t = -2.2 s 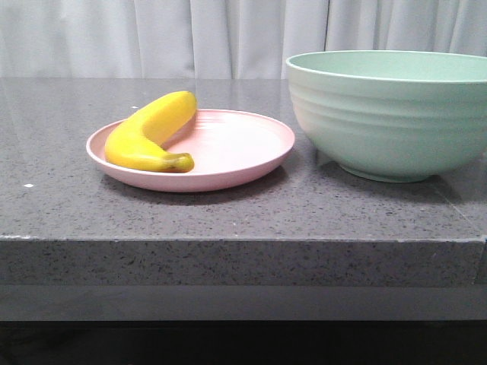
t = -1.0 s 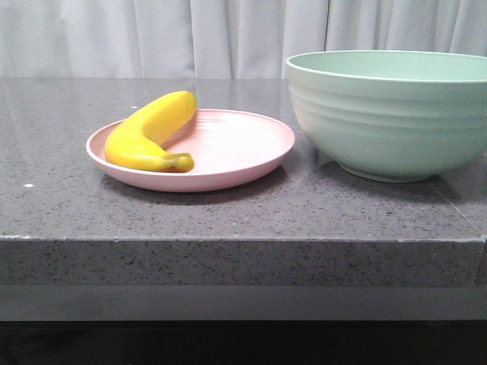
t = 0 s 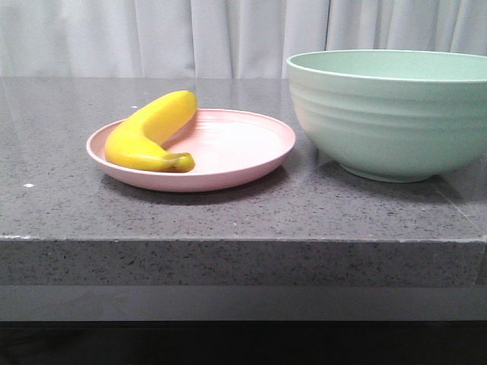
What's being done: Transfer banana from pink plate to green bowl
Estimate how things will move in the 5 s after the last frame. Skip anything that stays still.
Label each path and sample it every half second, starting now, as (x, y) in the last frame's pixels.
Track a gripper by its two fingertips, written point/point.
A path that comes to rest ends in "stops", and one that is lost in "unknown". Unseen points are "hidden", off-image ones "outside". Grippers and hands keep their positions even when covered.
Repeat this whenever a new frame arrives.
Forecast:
yellow banana: (148, 132) (148, 132) (148, 132) (148, 132) (153, 133) (166, 56) hidden hidden hidden hidden hidden
robot's left gripper: outside outside (71, 72)/(127, 73) (109, 136)/(152, 138) (122, 151)/(152, 153) (145, 96)/(170, 95) outside outside outside outside outside

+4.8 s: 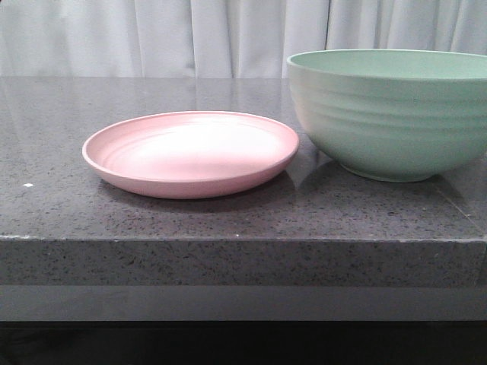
yellow banana: hidden hidden (377, 70) (371, 79) (362, 85) stops

